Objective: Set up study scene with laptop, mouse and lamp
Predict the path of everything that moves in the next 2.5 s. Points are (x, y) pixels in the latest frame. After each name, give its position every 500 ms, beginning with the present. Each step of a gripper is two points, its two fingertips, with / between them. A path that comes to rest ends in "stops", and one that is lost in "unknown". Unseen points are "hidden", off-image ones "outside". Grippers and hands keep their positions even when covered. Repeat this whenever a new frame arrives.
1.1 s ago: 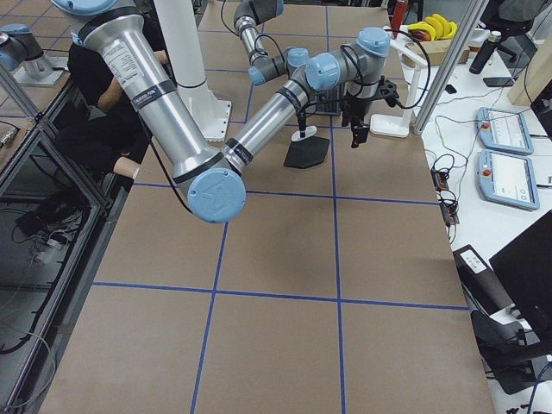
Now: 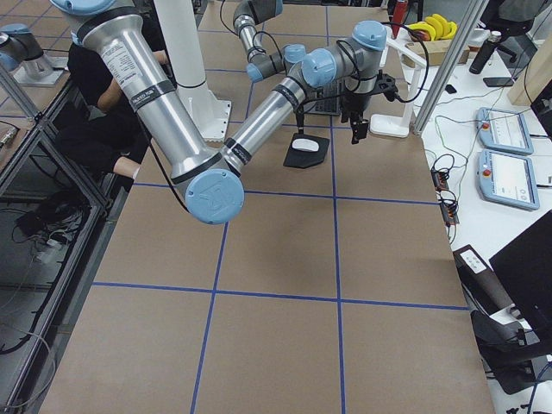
robot's left gripper: (301, 124)/(301, 132) (296, 89)/(294, 98) (301, 62)/(297, 71) (312, 32)/(307, 40) (315, 4)/(310, 11) outside
robot's right gripper: (344, 124)/(354, 143) (343, 140)/(354, 160) (349, 161)/(359, 182) (343, 196)/(349, 220) (327, 222)/(330, 249) (316, 227)/(319, 255)

